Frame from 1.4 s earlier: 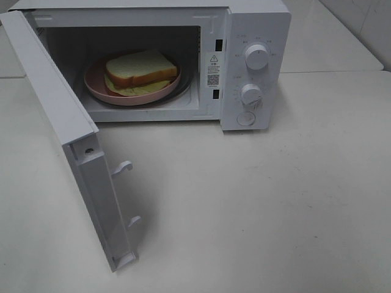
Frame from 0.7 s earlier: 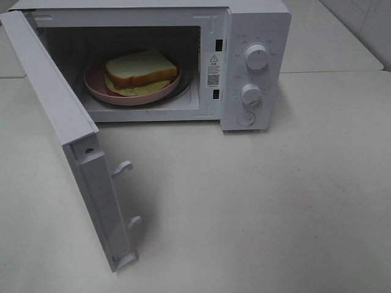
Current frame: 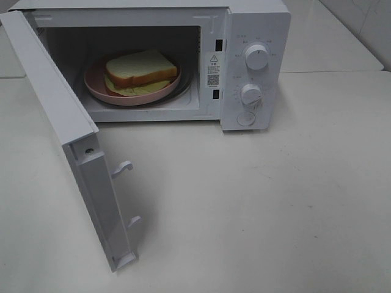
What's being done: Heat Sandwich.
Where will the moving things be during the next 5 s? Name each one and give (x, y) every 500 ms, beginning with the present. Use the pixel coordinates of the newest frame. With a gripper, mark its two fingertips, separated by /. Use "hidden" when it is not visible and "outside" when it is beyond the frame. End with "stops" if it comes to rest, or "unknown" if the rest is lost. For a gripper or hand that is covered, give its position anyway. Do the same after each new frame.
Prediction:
white microwave door: (64, 131) (64, 131) (64, 131) (64, 131) (64, 131) (64, 131) (64, 131) (64, 131) (64, 131) (67, 130) (109, 107)
left gripper: outside outside outside outside outside outside outside outside outside (31, 94)/(34, 98) (69, 83)/(73, 87)

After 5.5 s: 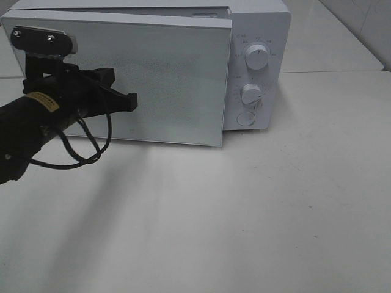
white microwave door: (124, 82) (125, 78) stops
left gripper: (110, 73)/(114, 76) (145, 62)/(149, 66) (167, 63)/(170, 67) (168, 92)/(172, 96) (169, 121)/(173, 125) (131, 184)/(134, 185) (72, 199)/(76, 199) outside outside outside outside

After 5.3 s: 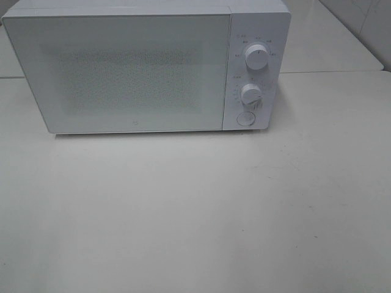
right gripper: outside outside outside outside outside outside outside outside (350, 52)/(355, 48) (303, 74)/(309, 71) (274, 91)/(280, 89)

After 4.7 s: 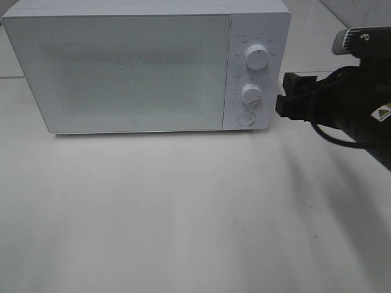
right gripper: (285, 81)/(290, 79) (267, 97)/(274, 96) (245, 106)/(278, 105) (236, 103)/(277, 102) (234, 98)/(273, 97) (231, 97)/(269, 95) (232, 94)/(269, 94) (237, 93)/(265, 94) (241, 93)/(261, 95) (243, 89)/(259, 99) (247, 85)/(255, 103)

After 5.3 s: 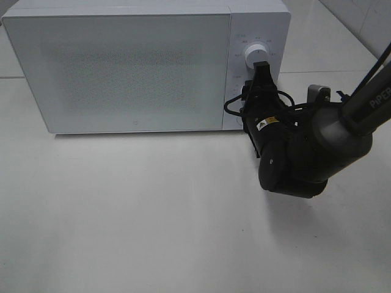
right gripper: (252, 84)/(250, 104) (253, 84)/(249, 104) (255, 84)/(248, 104) (254, 81)/(246, 109) (256, 79)/(251, 120) (240, 86)/(256, 123) (237, 97)/(261, 124) (252, 108)/(268, 127) (267, 120)/(275, 131) (334, 140)/(341, 155) outside

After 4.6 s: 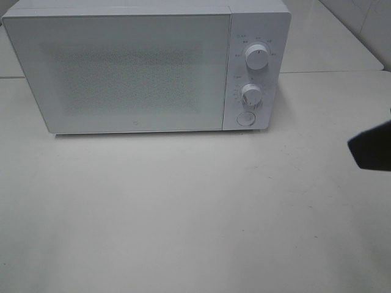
right gripper: (351, 146)/(358, 164) outside outside outside outside outside outside outside outside outside (349, 83)/(354, 78)

